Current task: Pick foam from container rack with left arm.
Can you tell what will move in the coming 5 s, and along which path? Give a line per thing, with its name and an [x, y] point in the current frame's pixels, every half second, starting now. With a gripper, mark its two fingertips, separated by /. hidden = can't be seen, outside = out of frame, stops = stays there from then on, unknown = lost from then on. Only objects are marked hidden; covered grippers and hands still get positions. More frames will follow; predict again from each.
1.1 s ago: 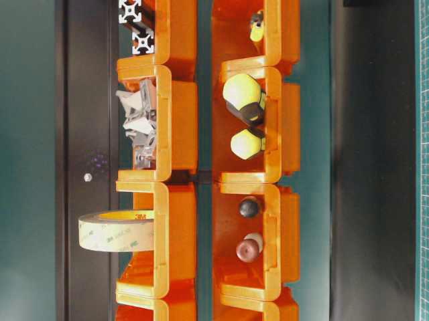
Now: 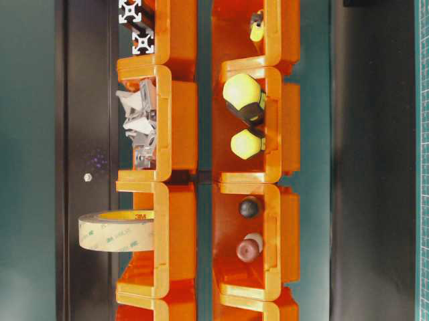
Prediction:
roll of 3M foam tape: [127, 231] [127, 231] [127, 231] [127, 231] [119, 229] [71, 220] [24, 210] [52, 217] [240, 251] [321, 256] [373, 248]
black two-finger gripper: outside outside [19, 235]/[79, 268] [45, 211]/[100, 248] [66, 191]/[117, 231] outside outside outside [209, 272]/[242, 292] [306, 276]/[344, 305] [310, 272]/[345, 308]

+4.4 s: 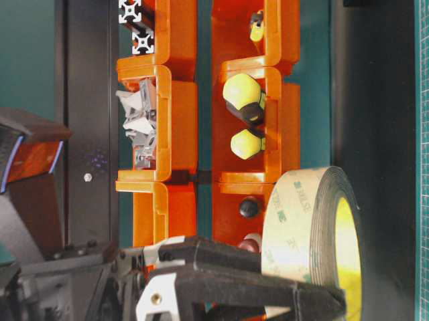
roll of 3M foam tape: [312, 257] [364, 249] [417, 242] hidden hidden hidden hidden hidden hidden hidden hidden
black two-finger gripper: [305, 277]/[344, 304] [309, 273]/[345, 307] [313, 268]/[346, 310] [293, 278]/[314, 316] [189, 278]/[183, 310] [20, 299]/[12, 320] outside outside outside outside outside

